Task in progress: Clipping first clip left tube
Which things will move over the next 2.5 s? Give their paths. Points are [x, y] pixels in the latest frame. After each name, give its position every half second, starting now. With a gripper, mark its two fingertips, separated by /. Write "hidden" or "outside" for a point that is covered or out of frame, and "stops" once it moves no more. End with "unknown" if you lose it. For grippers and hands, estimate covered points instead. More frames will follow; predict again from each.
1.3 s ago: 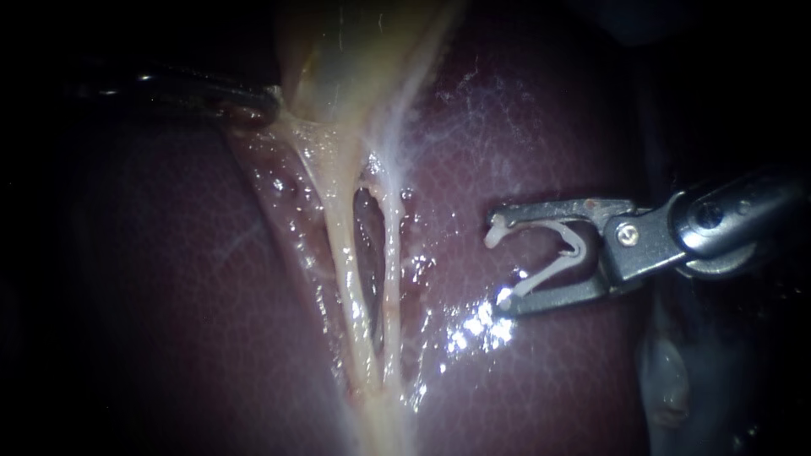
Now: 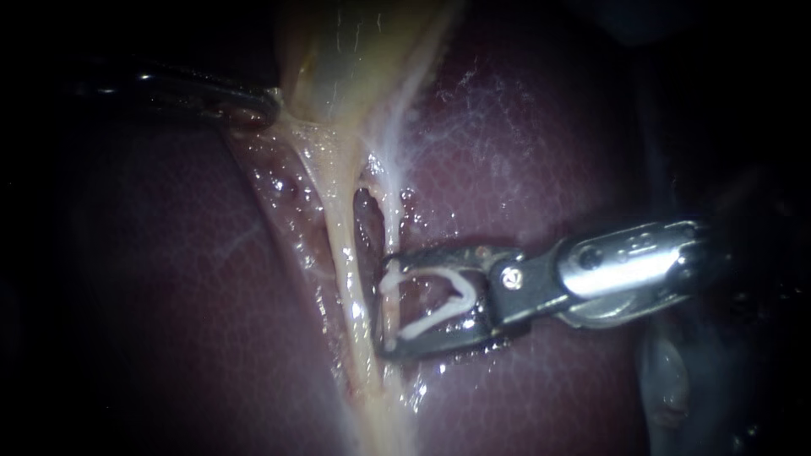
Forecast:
white surgical clip: [431, 304] [412, 315] [395, 315] [369, 324] [358, 340] [356, 345]
right gripper: [385, 263]/[381, 353] [374, 283]/[367, 362] [356, 288]/[353, 360] [326, 300]/[329, 372] [310, 318]/[323, 391] [307, 323]/[322, 396]

